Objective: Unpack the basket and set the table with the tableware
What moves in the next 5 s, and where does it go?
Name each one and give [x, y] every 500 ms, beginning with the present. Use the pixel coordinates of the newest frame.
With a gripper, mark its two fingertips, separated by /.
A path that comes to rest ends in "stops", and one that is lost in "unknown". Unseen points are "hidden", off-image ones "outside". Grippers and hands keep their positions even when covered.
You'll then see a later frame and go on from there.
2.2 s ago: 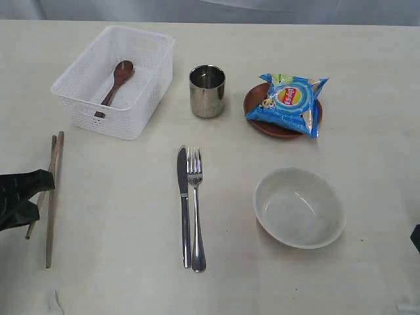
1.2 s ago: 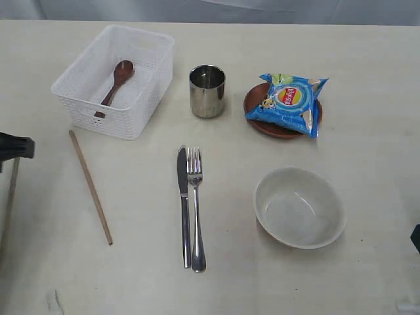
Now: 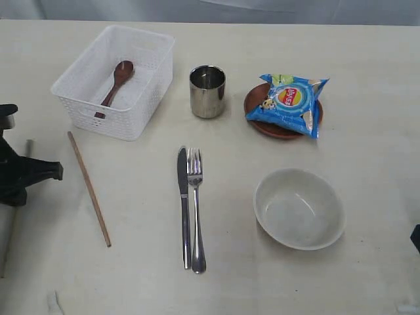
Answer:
darker wooden chopstick: [16, 208] [48, 202] [83, 197] stops
robot's left gripper: [15, 205]/[23, 204] [74, 195]/[77, 193] [73, 194]/[94, 183] [70, 136]/[96, 127] [86, 55]/[112, 53] [103, 93]/[124, 96] [111, 95]/[127, 100] [124, 93]/[124, 93] [121, 54]/[123, 55] [129, 65]/[146, 77] [117, 86]/[143, 95]

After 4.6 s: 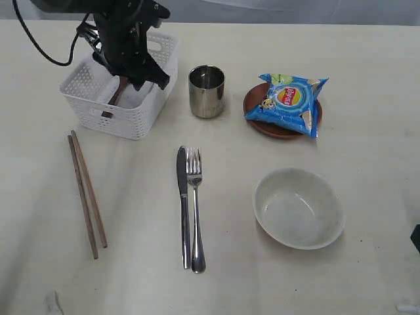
white plastic basket: [121, 83] [120, 80] [116, 78] [112, 76] [107, 76] [106, 75] [105, 74] [105, 73] [110, 73] stops
dark red wooden spoon: [120, 88] [119, 85] [115, 83] [111, 82] [107, 81] [106, 81] [106, 81] [104, 76] [108, 63] [169, 61] [231, 59]
robot's left gripper: [120, 72]/[143, 86] [111, 84]/[137, 90] [112, 93]/[130, 95] [102, 75]/[114, 78] [109, 67]/[130, 65] [88, 80]/[109, 79] [91, 89]/[112, 89] [102, 91]/[108, 92] [110, 68]/[115, 68] [101, 31]/[107, 31] [210, 51]/[214, 56]

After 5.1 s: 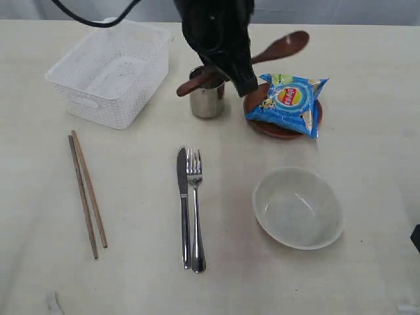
white plastic basket: [109, 73] [109, 73] [109, 73] [109, 73] [109, 73] [109, 73] [109, 73] [109, 73] [109, 73] [109, 73] [95, 72]
dark red wooden spoon: [244, 63] [280, 159] [267, 180] [266, 190] [266, 194] stops
robot's left gripper: [232, 69]/[235, 75] [268, 152]/[267, 159] [258, 174]/[256, 181] [257, 185]/[255, 193] [264, 167]/[259, 197] [215, 71]/[237, 100] [45, 145]/[81, 148] [72, 194]/[104, 186] [75, 181]/[105, 177] [120, 74]/[149, 77] [131, 88]/[153, 97]

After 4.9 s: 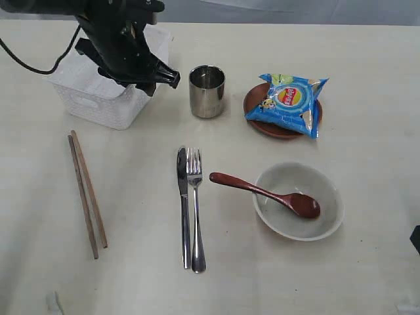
light wooden chopstick: [89, 189] [89, 189] [89, 189] [89, 189] [89, 189] [89, 189] [97, 187] [105, 184] [143, 184] [169, 184] [169, 184]
darker wooden chopstick: [83, 197] [83, 197] [83, 197] [83, 197] [83, 197] [83, 197] [91, 194] [99, 190] [103, 185] [97, 180] [99, 177]
white plastic basket: [109, 73] [41, 67] [31, 68] stops
robot's left gripper: [131, 83]/[155, 92] [78, 74]/[79, 75] [33, 63]/[65, 67] [28, 82]/[48, 80] [36, 212]/[71, 202] [68, 201]/[99, 194] [87, 187]/[104, 185] [104, 182]/[109, 182] [109, 167]/[109, 167] [105, 140]/[105, 140] [102, 167]/[120, 173]

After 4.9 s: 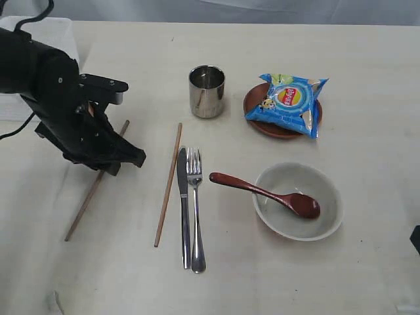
darker wooden chopstick: [97, 180] [109, 165] [121, 150] [202, 163] [282, 199] [290, 211] [283, 199] stops
robot's left gripper: [101, 166]/[119, 172] [109, 167]/[111, 168] [106, 135]/[109, 135] [212, 135]/[216, 135] [312, 182]/[316, 182] [307, 194]/[311, 195] [292, 183]/[295, 184] [290, 180]/[296, 181] [280, 176]/[306, 180] [216, 109]/[242, 120] [130, 180]/[155, 187]

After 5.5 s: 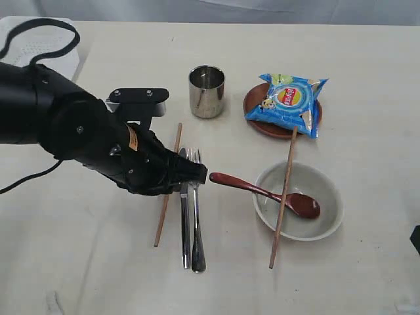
light wooden chopstick: [169, 184] [169, 184] [154, 166] [139, 147] [188, 154] [281, 178] [303, 203] [299, 208] stops
robot's left gripper: [159, 184]/[183, 187] [161, 197]/[183, 200] [161, 199]/[164, 200] [129, 173]/[131, 173] [152, 140]/[154, 140] [277, 194]/[280, 195] [307, 217]/[310, 217] [303, 222]/[306, 223] [303, 221]/[309, 221] [315, 192]/[348, 196] [279, 182]/[316, 198]

